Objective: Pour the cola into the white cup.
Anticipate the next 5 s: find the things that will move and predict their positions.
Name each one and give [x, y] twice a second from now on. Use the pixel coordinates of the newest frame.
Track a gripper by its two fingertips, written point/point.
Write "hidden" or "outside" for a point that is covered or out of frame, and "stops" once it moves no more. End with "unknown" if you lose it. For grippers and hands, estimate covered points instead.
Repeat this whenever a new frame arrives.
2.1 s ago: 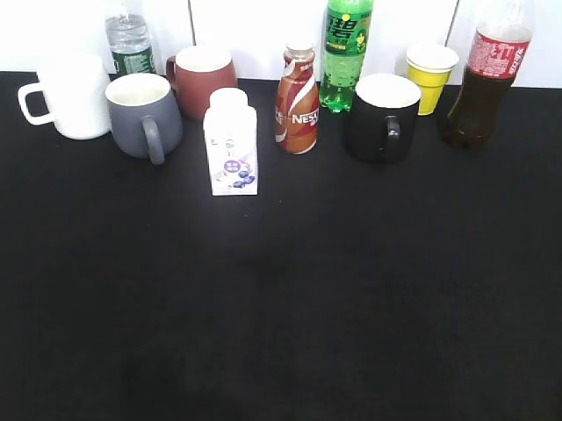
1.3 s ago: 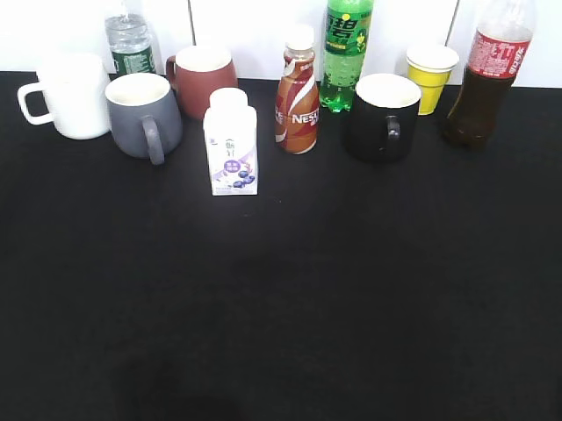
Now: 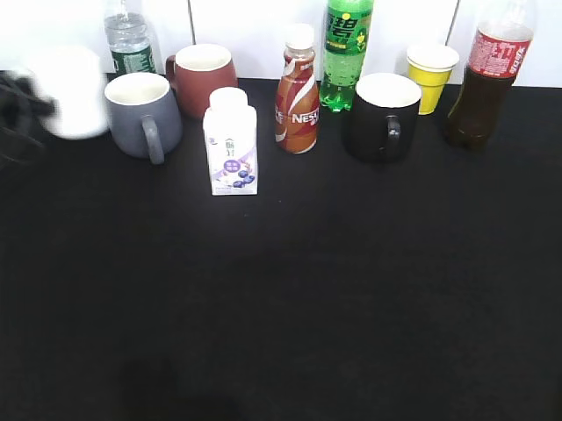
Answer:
white mug: [65, 92] [55, 124] [91, 136] [91, 136] [91, 136] [94, 139] [104, 150] [126, 180] [148, 180] [147, 186] [146, 186]
cola bottle with red label: [491, 68] [491, 68] [492, 68] [493, 67] [492, 65] [496, 46] [479, 14] [297, 50] [272, 44] [261, 56] [260, 65]
robot's left gripper: [27, 82]/[29, 82] [11, 86]/[14, 86] [49, 91]/[52, 92] [49, 91]/[52, 92] [49, 91]/[52, 92] [49, 91]/[52, 92] [72, 99]/[75, 101] [101, 120]/[103, 122] [131, 122]/[133, 123] [124, 133]/[126, 134] [124, 132]/[126, 133]
robot's right gripper: outside outside outside [472, 95]/[521, 93] [446, 91]/[485, 87] [454, 87]/[481, 84] outside [271, 87]/[294, 55] [269, 66]/[285, 25] [288, 56]/[296, 14] [292, 48]/[296, 8]

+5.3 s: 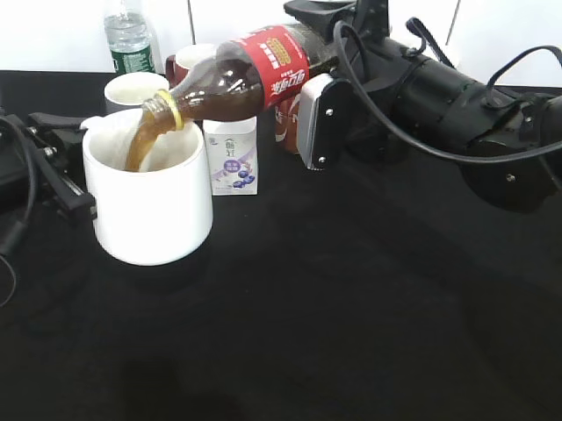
white mug: [146, 185] [144, 177] [142, 168] [132, 154] [31, 103] [51, 102] [70, 95] stops
cola bottle with red label: [260, 70] [263, 59] [267, 48] [312, 10] [354, 8] [392, 7] [419, 9] [510, 10] [522, 43] [497, 68] [490, 71]
robot's left gripper: [124, 130]/[126, 131] [123, 130]/[125, 132] [117, 113]/[119, 114] [106, 107]/[109, 108] outside [14, 84]/[17, 84] [31, 85]/[47, 85] outside/[11, 112] [3, 99]/[26, 103] [8, 101]/[30, 105] outside/[6, 100]
robot's right gripper: [294, 45]/[296, 6] [297, 36]/outside [293, 36]/outside [277, 38]/[306, 15] [304, 38]/[336, 24] [331, 24]/[366, 9] [338, 20]/[373, 8] outside [515, 39]/[545, 38] [449, 93]/[488, 88] [485, 62]/[531, 57]

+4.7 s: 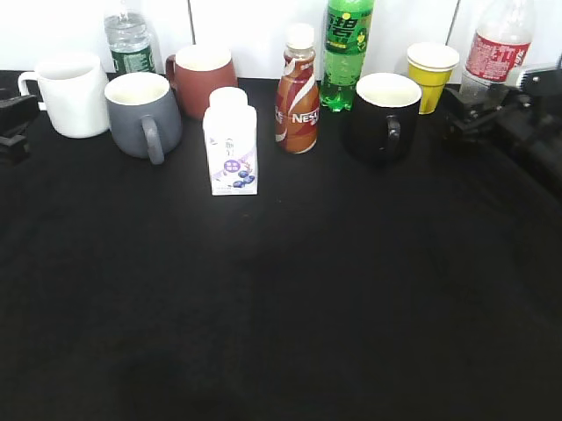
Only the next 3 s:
robot's left gripper: [8, 101]/[30, 105] outside/[2, 138] outside outside stops
robot's right gripper: [451, 97]/[493, 91] [537, 86]/outside outside outside stops

